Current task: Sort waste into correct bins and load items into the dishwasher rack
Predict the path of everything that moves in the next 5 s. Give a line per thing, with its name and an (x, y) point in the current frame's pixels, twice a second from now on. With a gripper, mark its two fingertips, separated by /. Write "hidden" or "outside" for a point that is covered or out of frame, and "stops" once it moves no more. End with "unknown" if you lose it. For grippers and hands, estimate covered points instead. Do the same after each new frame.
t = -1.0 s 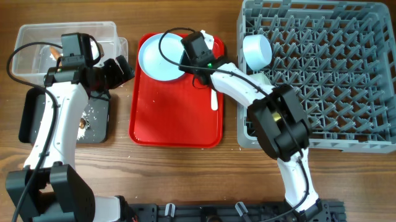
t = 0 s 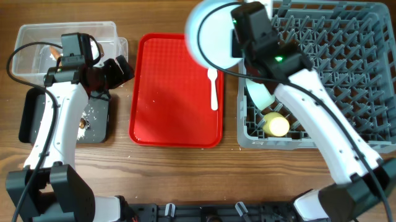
light blue plate: (216, 33) (324, 16) (297, 38) (302, 26) (297, 47) (296, 60) stops
white plastic spoon: (213, 88) (213, 88) (213, 88) (213, 88) (213, 88) (213, 88) (213, 88) (214, 88) (215, 88) (230, 90) (261, 94)
robot's right gripper: (249, 32)/(250, 32) (344, 30)/(344, 30) (317, 37)/(317, 37) (326, 19)/(326, 19) (316, 24)/(317, 24) (282, 44)/(313, 27) (195, 60)/(211, 58) (211, 81)/(219, 80) (214, 83)/(217, 82) (216, 67)/(217, 67) (332, 81)/(333, 82)

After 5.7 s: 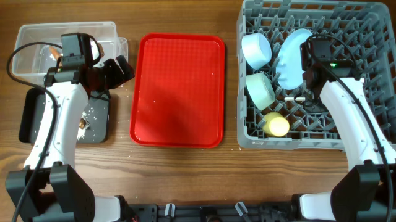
white plastic spoon: (307, 99) (315, 103) stops
robot's left gripper: (108, 85)/(133, 70) (108, 85)/(133, 71) (108, 85)/(133, 70) (108, 85)/(133, 71) (108, 85)/(133, 70) (108, 85)/(133, 70) (113, 67)/(143, 64) (106, 109)/(137, 110) (105, 117)/(136, 117) stops
robot's right gripper: (321, 99)/(321, 100) (322, 95)/(325, 117) (287, 95)/(314, 118) (268, 77)/(300, 77) (273, 115)/(304, 113) stops

